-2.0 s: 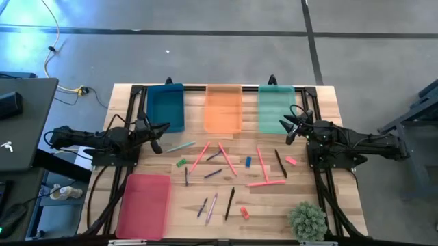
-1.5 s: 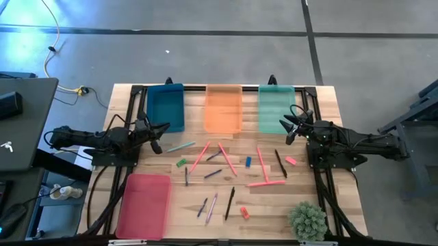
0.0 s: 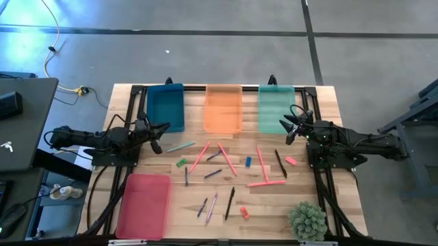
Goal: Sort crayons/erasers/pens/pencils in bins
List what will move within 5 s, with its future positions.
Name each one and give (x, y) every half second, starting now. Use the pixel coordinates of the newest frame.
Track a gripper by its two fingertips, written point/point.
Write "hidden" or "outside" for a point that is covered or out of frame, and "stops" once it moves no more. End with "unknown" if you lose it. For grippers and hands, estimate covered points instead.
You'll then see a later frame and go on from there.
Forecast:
robot's right gripper: (279, 120)/(283, 116) (279, 120)/(283, 116) (279, 121)/(283, 116) (282, 122)/(288, 116) (283, 127)/(290, 121) (288, 147)/(294, 141) (289, 152)/(295, 145) (290, 160)/(296, 152) (291, 163)/(296, 155) stops

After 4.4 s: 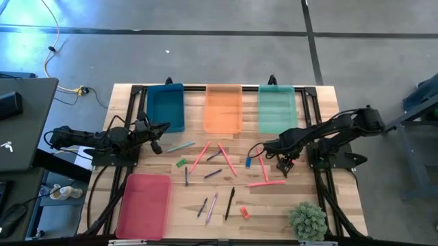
pink eraser: (291, 161) (291, 161) (291, 161) (291, 161) (292, 161) (292, 162) (286, 138) (280, 115) hidden hidden hidden
robot's right gripper: (289, 164)/(294, 156) (289, 163)/(294, 155) (288, 163)/(293, 155) (289, 165)/(293, 159) (290, 165)/(292, 161) (290, 163)/(291, 161) (286, 156)/(287, 155) (269, 130)/(270, 129) (277, 101)/(279, 100) (273, 109)/(275, 108) (271, 111)/(277, 109)

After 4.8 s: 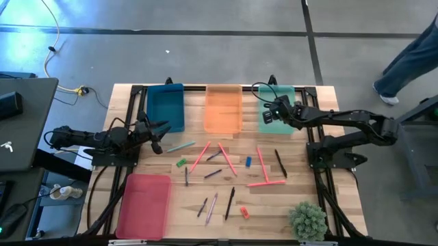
robot's left gripper: (169, 122)/(171, 127) (168, 119)/(171, 127) (164, 111)/(168, 119) (174, 117)/(178, 124) (183, 134)/(186, 141) (185, 141)/(188, 147) (187, 142)/(190, 149) (193, 140)/(194, 148) stops
robot's right gripper: (273, 109)/(277, 108) (270, 110)/(279, 107) (274, 103)/(283, 100) (275, 107)/(283, 103) stops

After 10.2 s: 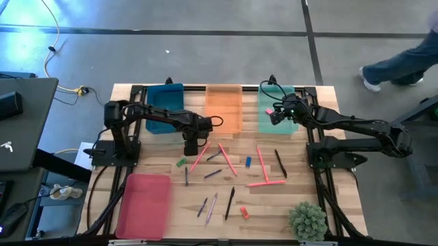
robot's left gripper: (192, 139)/(192, 144) (192, 144)/(192, 147) (191, 145)/(191, 145) (193, 143)/(193, 144) (187, 110)/(187, 110) (172, 93)/(172, 93) (170, 92)/(170, 93) (178, 94)/(179, 96) (190, 121)/(190, 123) (189, 131)/(190, 133) (189, 131)/(190, 133)
robot's right gripper: (274, 108)/(282, 104) (275, 108)/(283, 104) (275, 108)/(283, 104) (275, 108)/(283, 104) (275, 108)/(283, 104) (275, 109)/(283, 105) (270, 111)/(277, 106) (256, 119)/(261, 113) (256, 140)/(260, 134) (262, 155)/(266, 151) (265, 160)/(271, 155)

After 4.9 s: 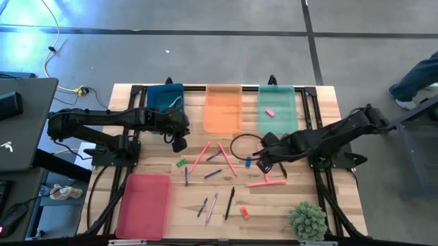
pink pencil: (262, 164) (262, 164) (262, 164) (261, 164) (259, 163) (259, 163) (255, 151) (238, 123) (231, 92) (226, 85) (223, 102)
robot's right gripper: (264, 157)/(269, 151) (265, 171)/(271, 166) (264, 178)/(270, 174) (264, 179)/(269, 176) (267, 179)/(269, 178) (268, 177)/(268, 177) (259, 163)/(259, 163) (238, 130)/(238, 130) (237, 97)/(237, 96) (231, 101)/(231, 101) (229, 115)/(229, 115)

